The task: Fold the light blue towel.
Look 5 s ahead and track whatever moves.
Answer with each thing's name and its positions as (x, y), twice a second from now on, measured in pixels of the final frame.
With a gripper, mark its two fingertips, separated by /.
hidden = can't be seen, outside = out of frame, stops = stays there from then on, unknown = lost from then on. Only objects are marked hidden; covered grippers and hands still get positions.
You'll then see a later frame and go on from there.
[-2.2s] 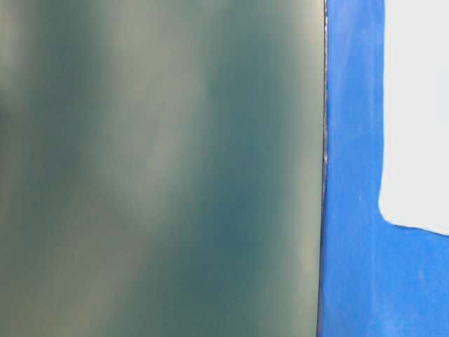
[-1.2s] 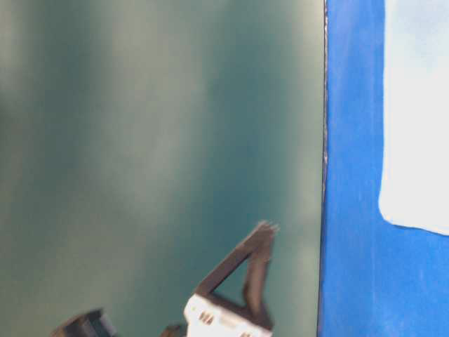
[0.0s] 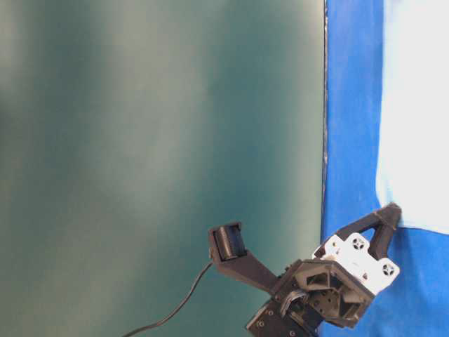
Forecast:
light blue towel: (415, 114) (408, 113) (401, 113) hidden hidden hidden hidden hidden hidden hidden hidden
right gripper: (399, 209)/(394, 205) (386, 206)/(381, 202) (373, 203)/(368, 199) (391, 220)/(387, 216) (417, 243)/(415, 238) (443, 265)/(443, 260) (448, 275)/(448, 250) (448, 282)/(448, 231) (448, 248)/(448, 215) (448, 226)/(448, 209) (448, 211)/(448, 207)

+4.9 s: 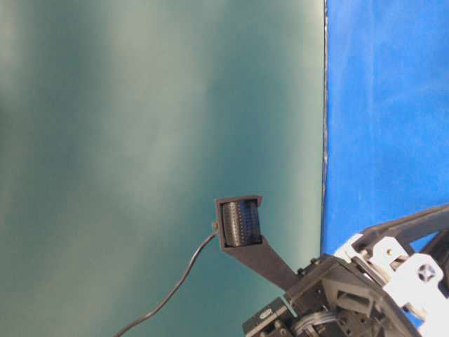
light blue towel: hidden (438, 98) (398, 116) (370, 117) (367, 117) (351, 93) (353, 67) (346, 26) hidden (386, 15) (396, 97)
left gripper: outside outside outside outside outside (240, 3)/(237, 1) (244, 45)/(242, 44) (246, 36)/(243, 34) outside (321, 36)/(319, 35) (307, 143)/(306, 140)
right gripper: (448, 209)/(448, 204) (448, 221)/(448, 218) (379, 217)/(375, 212) (323, 209)/(317, 203) (314, 203)/(308, 197) (295, 139)/(287, 132) (284, 63)/(274, 54) (277, 10)/(268, 8) outside (375, 0)/(365, 0) (445, 102)/(435, 97)

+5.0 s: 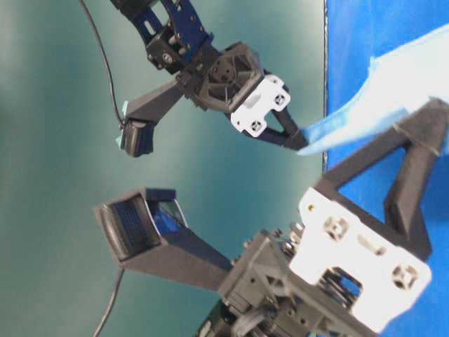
light blue towel: (396, 100) (396, 103) (400, 116) (406, 130) (406, 131) (406, 131) (406, 131) (405, 132) (402, 134) (400, 137) (394, 137)
left gripper: (307, 146)/(305, 143) (308, 154)/(307, 151) (310, 148)/(308, 145) (299, 110)/(295, 109) (280, 42)/(274, 44) (283, 23)/(278, 24) (318, 55)/(315, 55) (342, 76)/(339, 76) (347, 81)/(345, 80) (352, 86)/(351, 84) (339, 91)/(337, 88)
right gripper: (448, 105)/(438, 100) (448, 114)/(448, 109) (435, 157)/(424, 143) (362, 223)/(342, 211) (281, 276)/(265, 256) (283, 273)/(270, 255) (316, 214)/(307, 204) (338, 178)/(332, 173) (344, 178)/(339, 173) (350, 178)/(345, 174) (347, 178)/(343, 174)

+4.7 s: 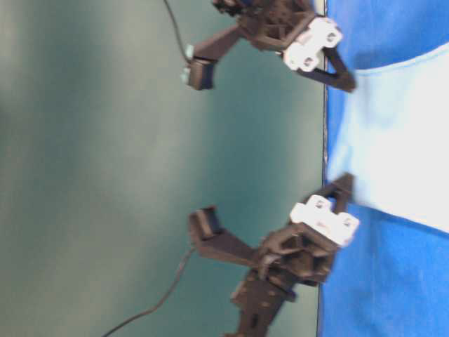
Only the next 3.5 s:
light blue towel: (398, 138) (392, 137) (397, 137) (417, 133) (430, 134) (429, 140) stops
left gripper: (354, 88)/(353, 86) (329, 92)/(327, 90) (341, 78)/(339, 76) (402, 60)/(400, 58) (444, 55)/(443, 47) (448, 61)/(448, 46) outside outside
right gripper: (352, 178)/(348, 174) (344, 178)/(339, 175) (370, 190)/(365, 186) (420, 214)/(410, 210) (448, 238)/(441, 227) (448, 251)/(448, 229) outside outside

